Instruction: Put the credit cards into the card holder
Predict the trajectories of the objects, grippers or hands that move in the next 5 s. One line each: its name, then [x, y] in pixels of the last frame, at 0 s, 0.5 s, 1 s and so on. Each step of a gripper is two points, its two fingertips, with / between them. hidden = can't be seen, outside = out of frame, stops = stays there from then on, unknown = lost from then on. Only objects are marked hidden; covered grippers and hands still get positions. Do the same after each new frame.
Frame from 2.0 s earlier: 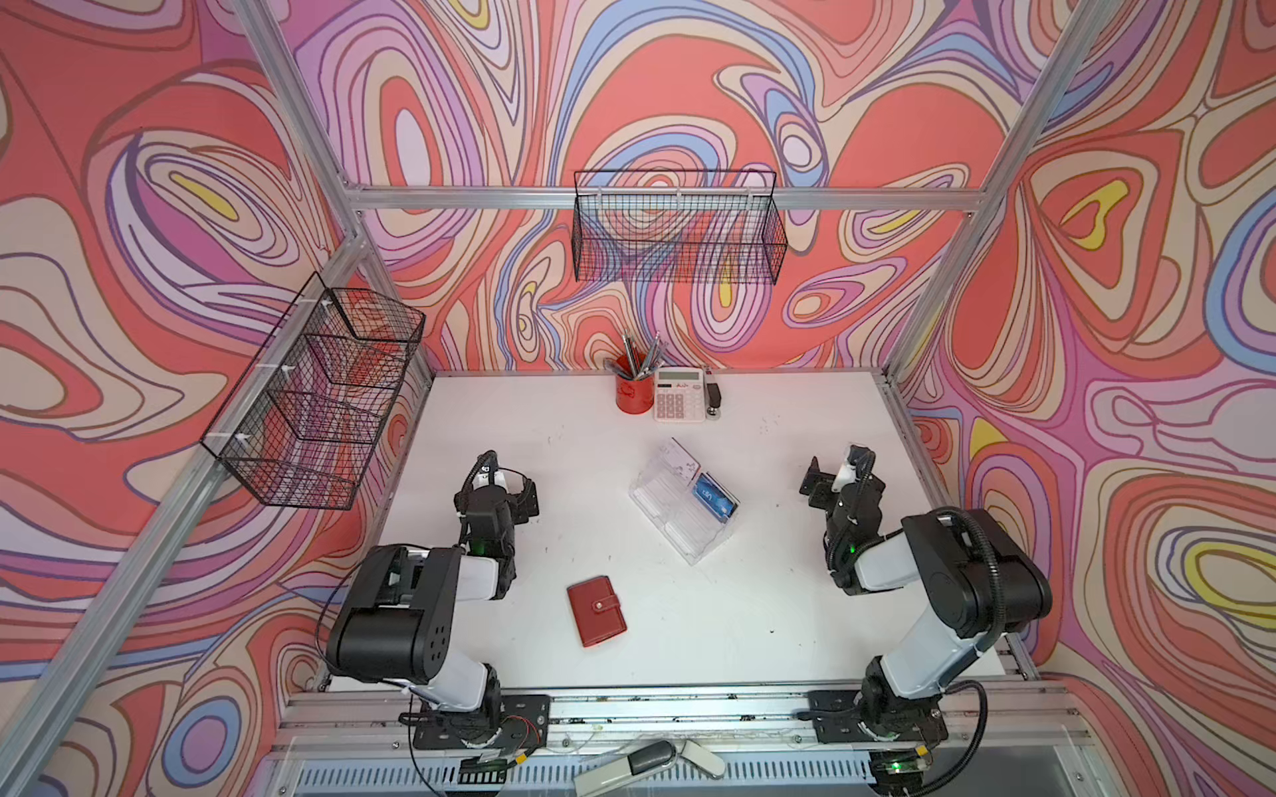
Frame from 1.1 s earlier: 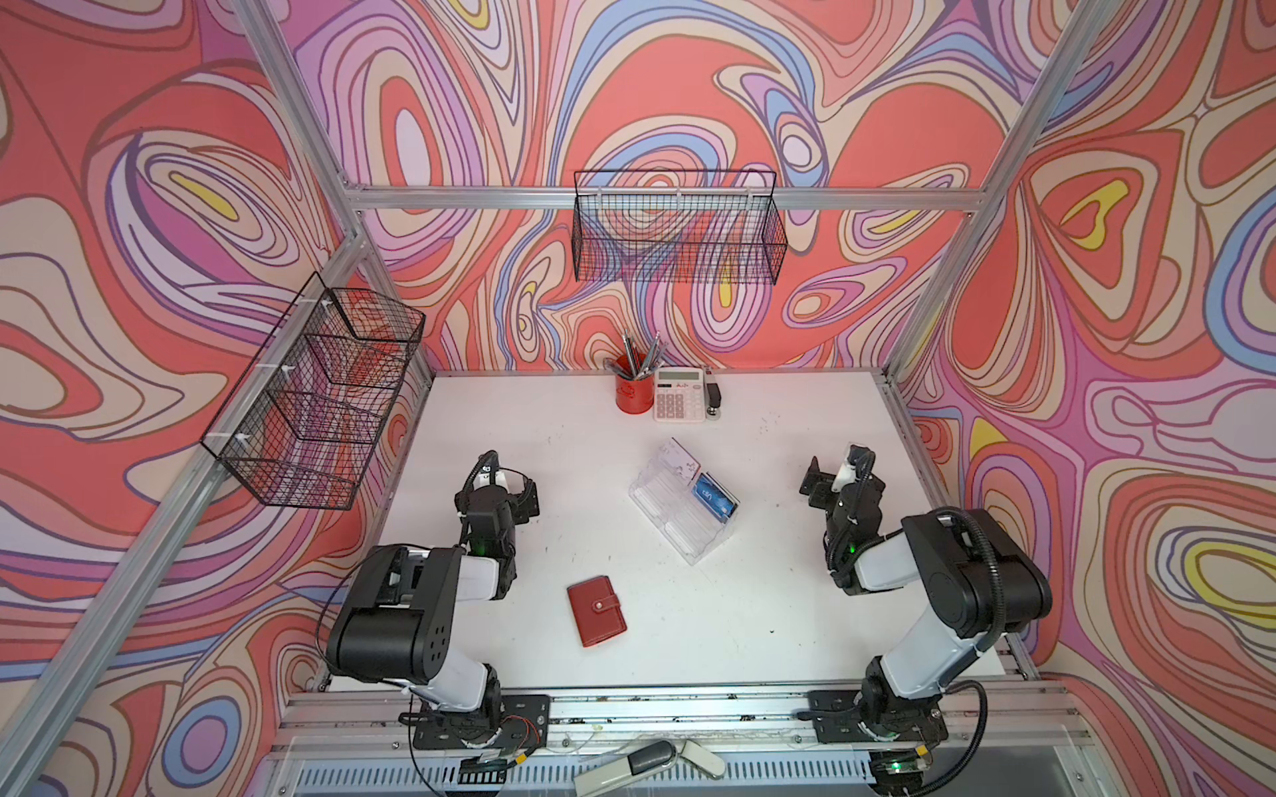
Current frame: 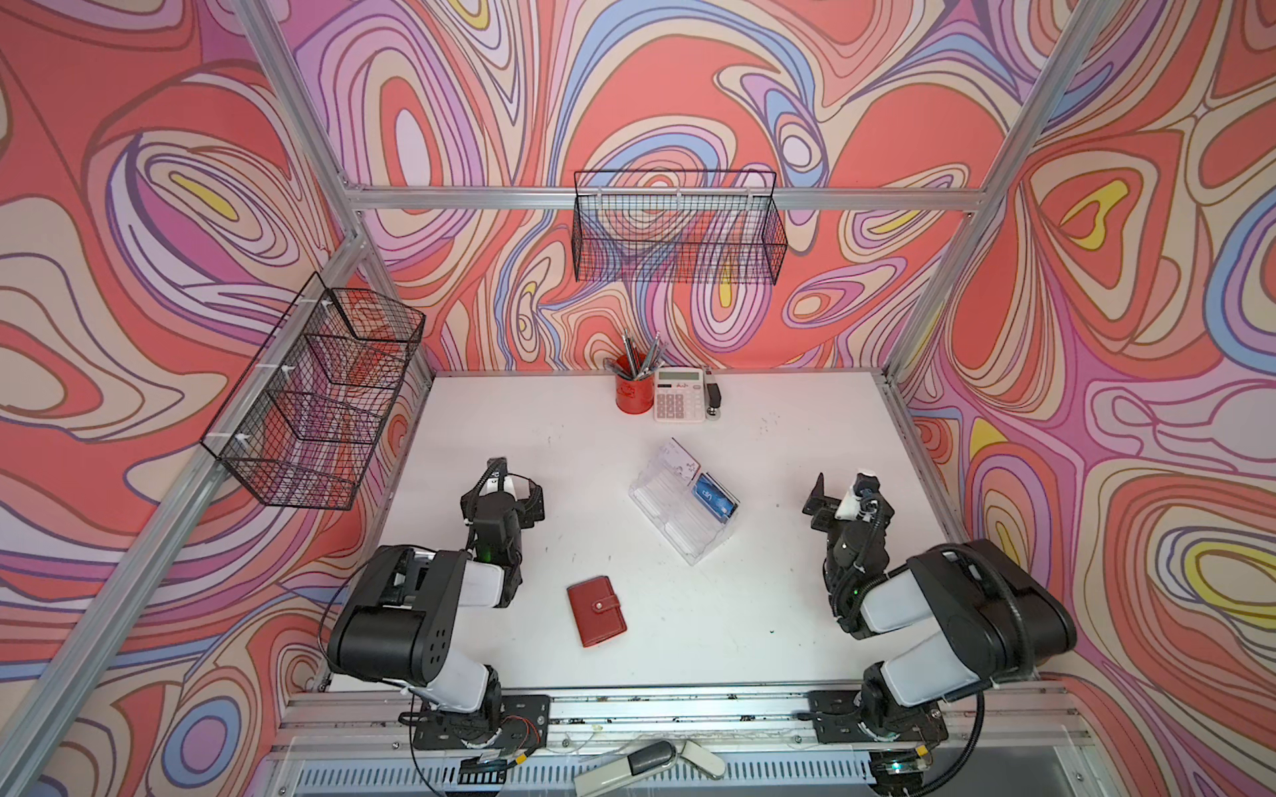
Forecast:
red card holder: [596, 610] [596, 610] [596, 610] [596, 610] [596, 610] [596, 610] [596, 610] [596, 610] [603, 606] [615, 598] [624, 555]
left gripper: [473, 484]/[534, 482] [473, 474]/[534, 468] [498, 486]/[546, 480] [502, 515]/[541, 509] [506, 544]/[535, 538] [521, 561]/[546, 559] [541, 582]/[561, 577] [550, 604]/[567, 589] [574, 615]/[586, 594] [594, 611]/[603, 590] [587, 585]/[593, 558]
right gripper: [819, 474]/[877, 484] [863, 464]/[923, 480] [853, 478]/[923, 480] [763, 490]/[819, 489] [672, 502]/[715, 498] [619, 538]/[648, 530] [615, 575]/[632, 565] [608, 595]/[624, 580] [609, 598]/[624, 584] [616, 596]/[629, 585] [627, 556]/[636, 548]

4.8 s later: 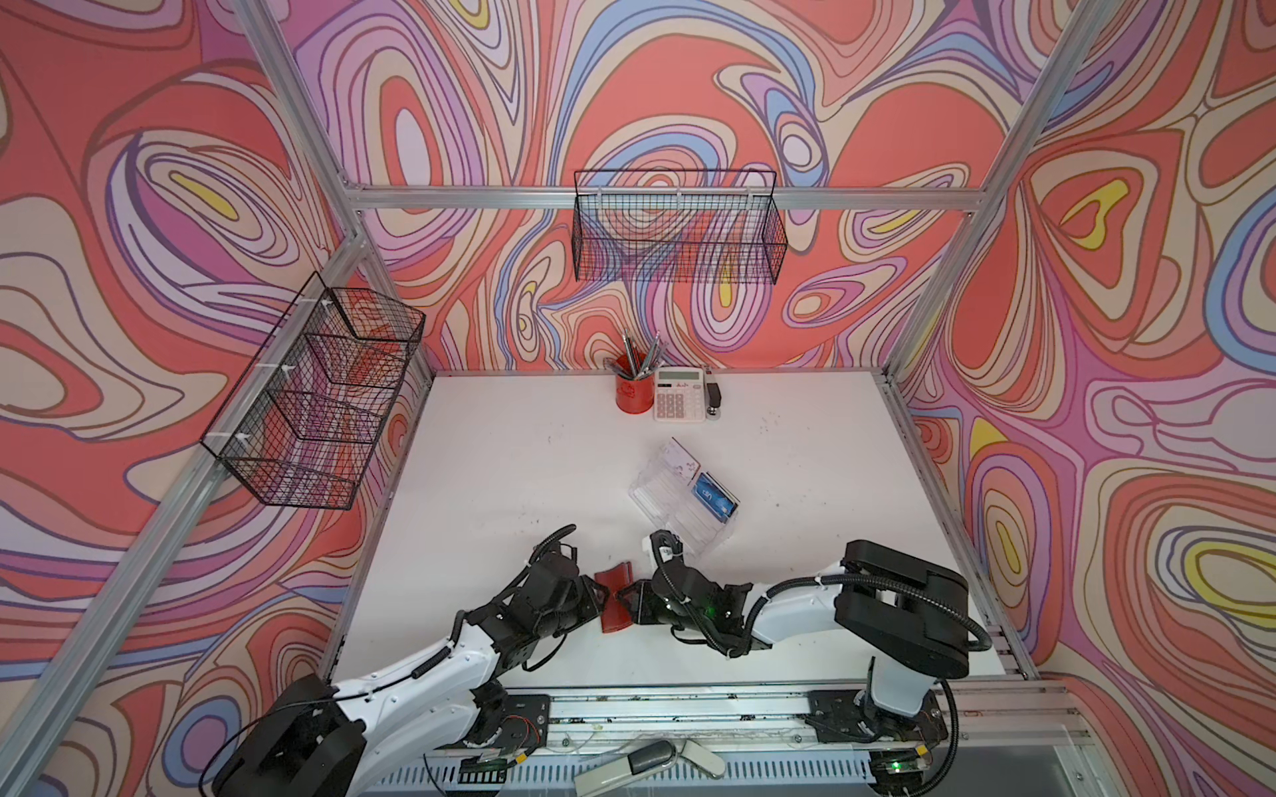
red card holder: [616, 596] [636, 494] [624, 490] [645, 494] [666, 498] [659, 507] [653, 517] [646, 526] [632, 529] [617, 531] [606, 529]
left gripper: [596, 608]/[606, 588] [574, 552]/[574, 512] [602, 566]/[618, 528] [620, 551]/[623, 527] [638, 536]/[628, 526] [636, 532]/[628, 523] [634, 528]/[628, 521] [632, 524]/[628, 518] [618, 529]/[616, 521] [604, 534]/[603, 524] [596, 530]/[593, 520]
right gripper: [620, 596]/[630, 586] [638, 496]/[644, 490] [626, 490]/[634, 484] [648, 494]/[655, 488] [670, 498]/[676, 492] [663, 507]/[669, 501] [657, 515]/[663, 509] [650, 524]/[656, 518] [633, 522]/[642, 514] [617, 522]/[627, 512] [603, 535]/[613, 521]

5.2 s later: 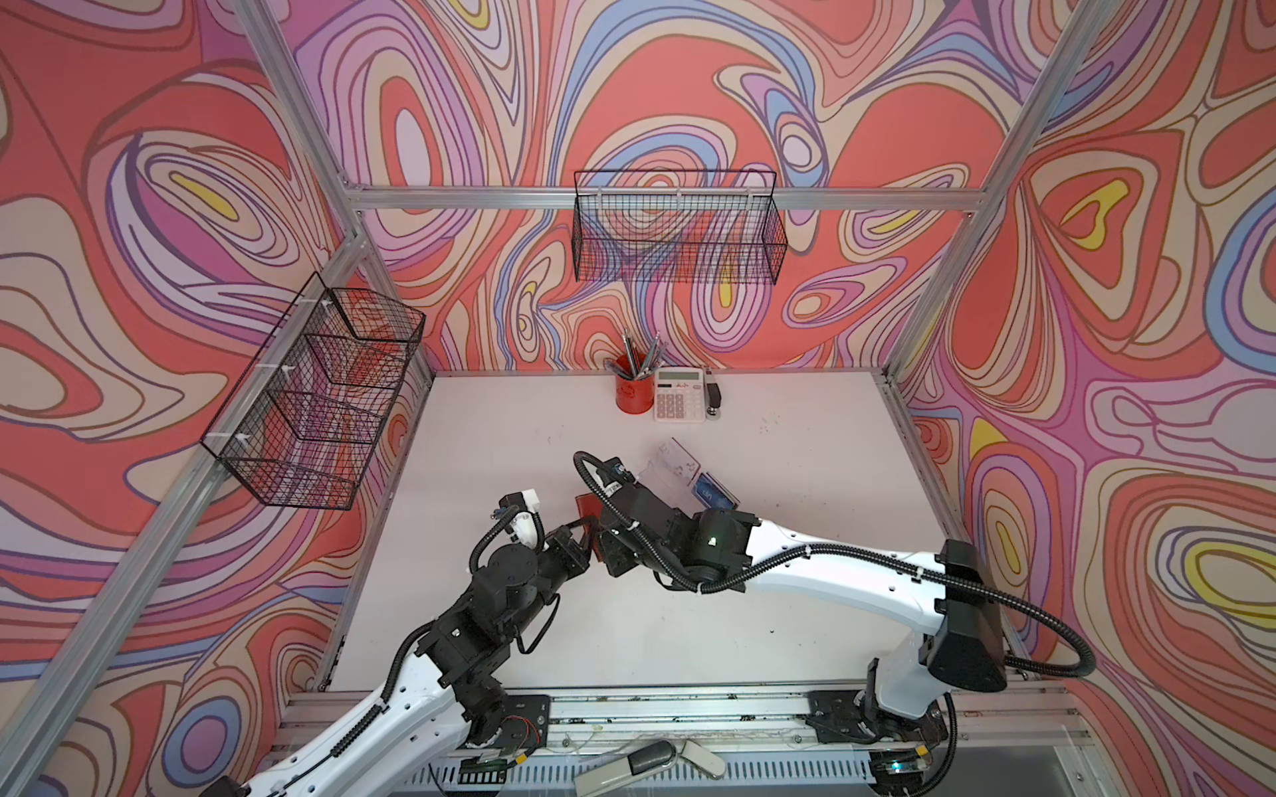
red card holder: [602, 528] [602, 530] [604, 530] [609, 529] [620, 525] [624, 479] stops
left gripper: [592, 528]/[590, 518] [592, 530]/[590, 520] [596, 528]/[594, 520] [598, 527]/[596, 521] [606, 525]/[604, 519] [611, 478]/[609, 472] stops
right gripper: [598, 538]/[608, 524] [600, 540]/[610, 526] [610, 540]/[618, 526] [644, 530]/[650, 517] [674, 512]/[680, 503] [689, 481]/[695, 473] [713, 482]/[722, 476] [682, 503]/[698, 494] [656, 511]/[668, 499] stops

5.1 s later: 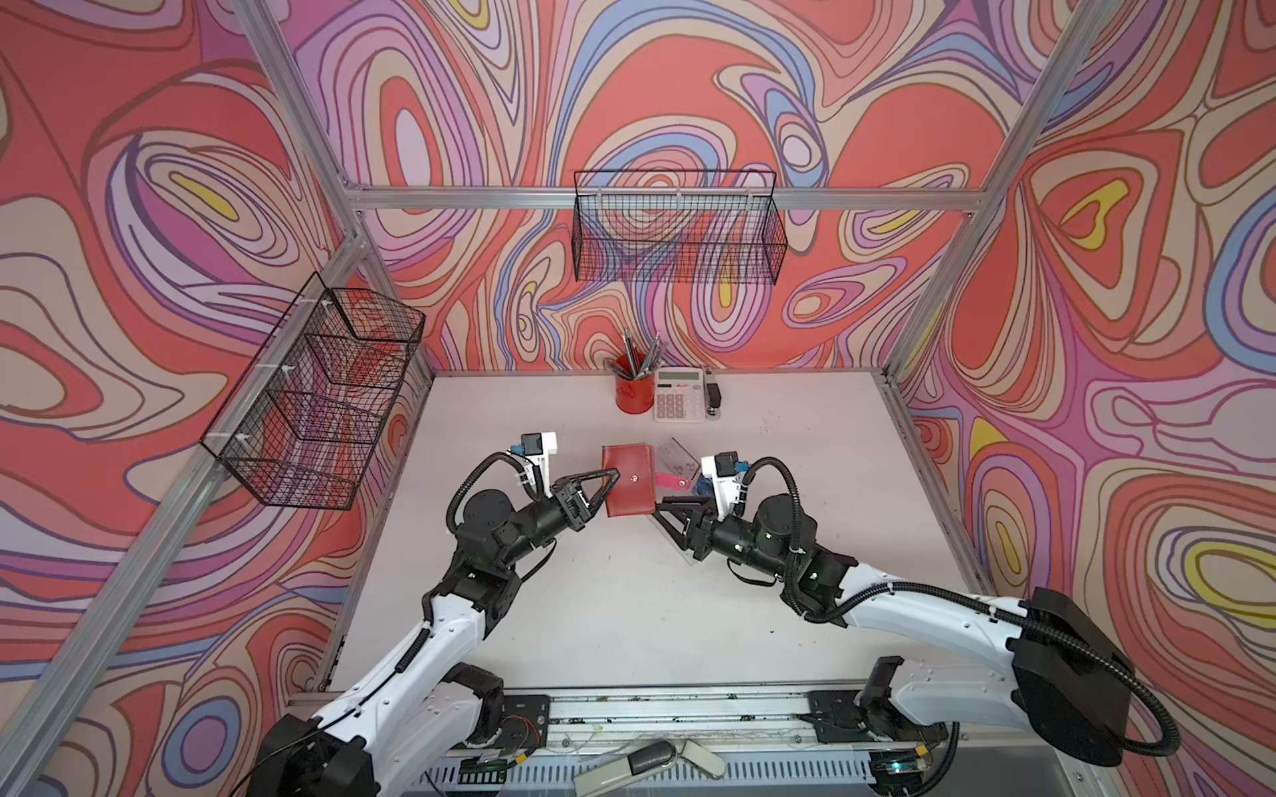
red card holder: [628, 478] [632, 478] [641, 479] [654, 479] [660, 467] [657, 477] [654, 474] [654, 475] [651, 485] [634, 525] [616, 562]
left gripper: [618, 474]/[614, 468] [622, 474]/[618, 468] [631, 475]/[627, 469] [644, 475]/[632, 469] [646, 477]/[609, 465] [658, 493]/[644, 476] [648, 485]/[633, 467] [640, 479]/[629, 464] [628, 484]/[622, 472] [608, 529]/[604, 517] [588, 561]/[586, 551]
right gripper: [654, 510]/[668, 498] [649, 514]/[664, 499] [650, 516]/[668, 498] [673, 512]/[677, 488] [669, 491]/[673, 481] [663, 502]/[672, 490] [659, 501]/[670, 490] [656, 498]/[672, 490] [654, 506]/[669, 498] [643, 543]/[656, 535] [637, 580]/[649, 569]

